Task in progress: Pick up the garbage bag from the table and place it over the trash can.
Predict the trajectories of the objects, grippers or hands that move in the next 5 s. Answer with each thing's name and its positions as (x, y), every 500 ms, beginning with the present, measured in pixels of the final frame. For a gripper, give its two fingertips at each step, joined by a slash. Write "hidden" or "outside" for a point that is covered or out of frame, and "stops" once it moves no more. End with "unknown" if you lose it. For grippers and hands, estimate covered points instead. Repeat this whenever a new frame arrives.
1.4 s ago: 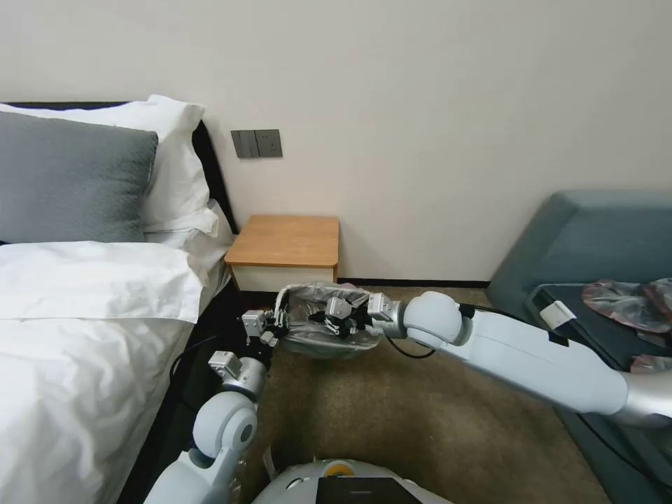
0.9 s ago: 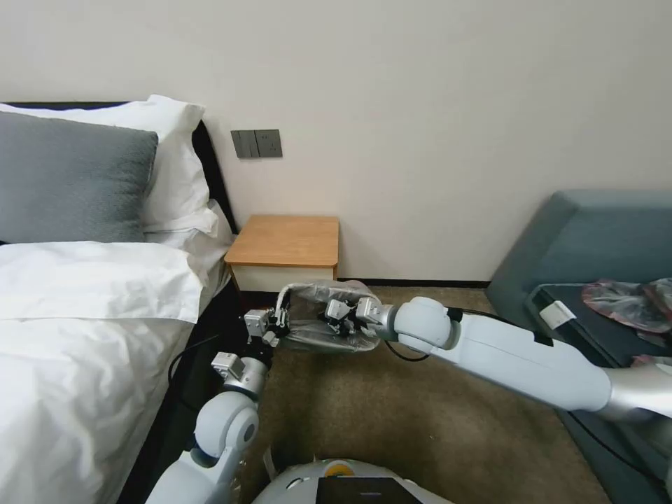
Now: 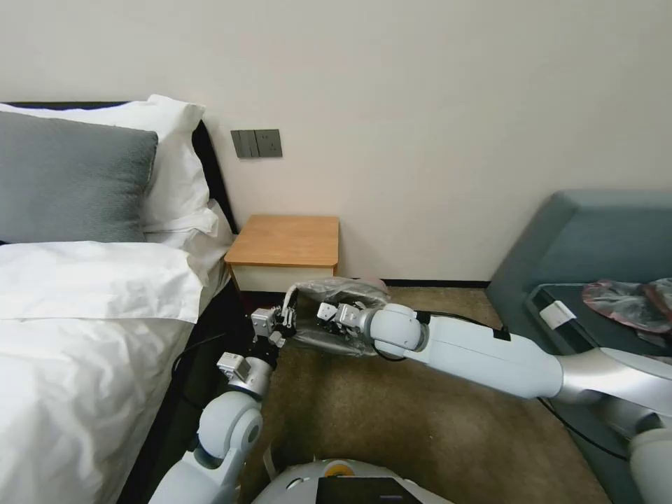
green trash can: (335, 319) (335, 321) (329, 323) (322, 336) (315, 347) (315, 367) (322, 380) (330, 382) (329, 378) (327, 375) (327, 364)
translucent garbage bag: (337, 316) (336, 319) (330, 320) (322, 333) (315, 345) (315, 364) (322, 377) (331, 379) (330, 375) (328, 372) (327, 360)
robot's left gripper: (293, 291)/(296, 291) (292, 295)/(295, 296) (287, 299)/(290, 299) (282, 315)/(285, 315) (274, 327)/(277, 327) (275, 350)/(278, 350) (283, 363)/(285, 363) (288, 366)/(290, 365) (290, 360)/(293, 361) (282, 358)/(298, 358) (269, 353)/(300, 353)
robot's right gripper: (318, 316)/(318, 316) (319, 318)/(319, 318) (320, 319)/(320, 319) (333, 314)/(333, 314) (340, 313)/(340, 313) (356, 307)/(356, 307) (380, 298)/(359, 306) (392, 297)/(355, 312) stops

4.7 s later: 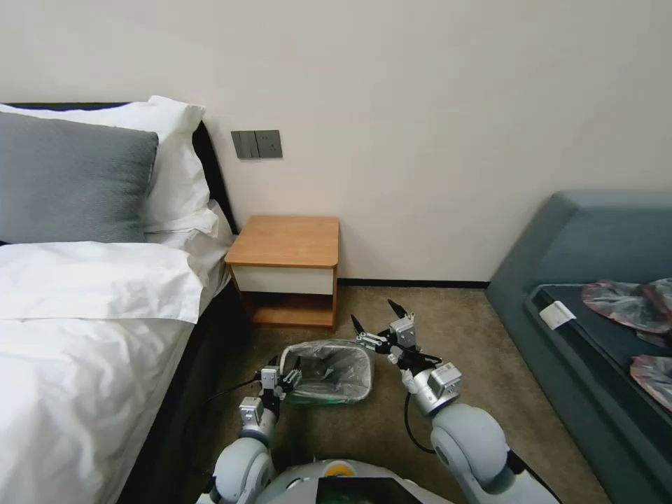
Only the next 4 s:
green trash can: (327, 374) (327, 358) stops
translucent garbage bag: (328, 371) (327, 353) stops
robot's left gripper: (277, 357)/(300, 357) (267, 351)/(299, 351) (259, 345)/(294, 344) (237, 326)/(279, 324) (205, 336)/(251, 335) stops
robot's right gripper: (388, 302)/(352, 316) (394, 302)/(357, 315) (399, 304)/(362, 316) (436, 316)/(393, 319) (470, 334)/(421, 330) stops

